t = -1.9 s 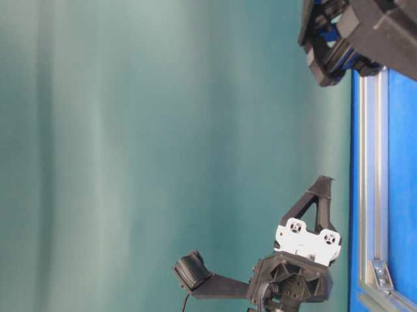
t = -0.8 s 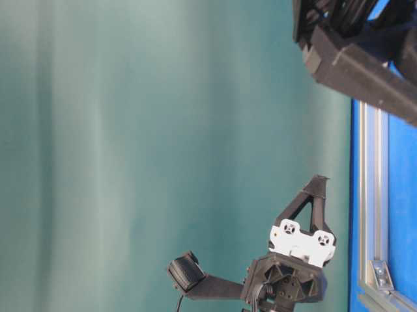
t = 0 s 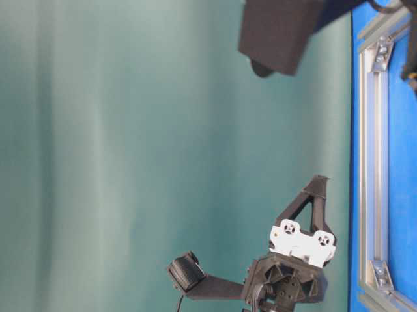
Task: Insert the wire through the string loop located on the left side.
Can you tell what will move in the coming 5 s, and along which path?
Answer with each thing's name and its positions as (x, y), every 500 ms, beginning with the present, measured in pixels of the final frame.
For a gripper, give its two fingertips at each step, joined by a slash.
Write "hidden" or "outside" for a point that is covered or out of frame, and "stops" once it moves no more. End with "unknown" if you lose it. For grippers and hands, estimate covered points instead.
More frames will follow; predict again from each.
black wire with USB plug: hidden hidden hidden hidden hidden hidden hidden hidden hidden (416, 238) (413, 221)

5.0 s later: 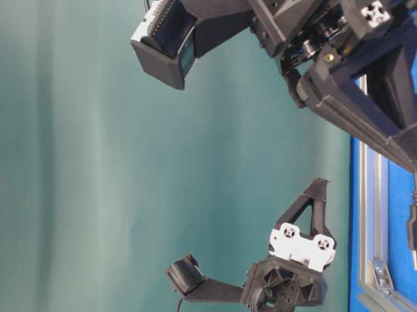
left gripper: (323, 179)/(319, 179) (323, 179)/(319, 179) (323, 179)/(319, 179) (323, 179)/(319, 179) (323, 179)/(319, 179) (323, 179)/(319, 179) (323, 179)/(319, 179) (323, 179)/(319, 179) (323, 179)/(319, 179) (323, 179)/(319, 179) (328, 208)/(324, 207)

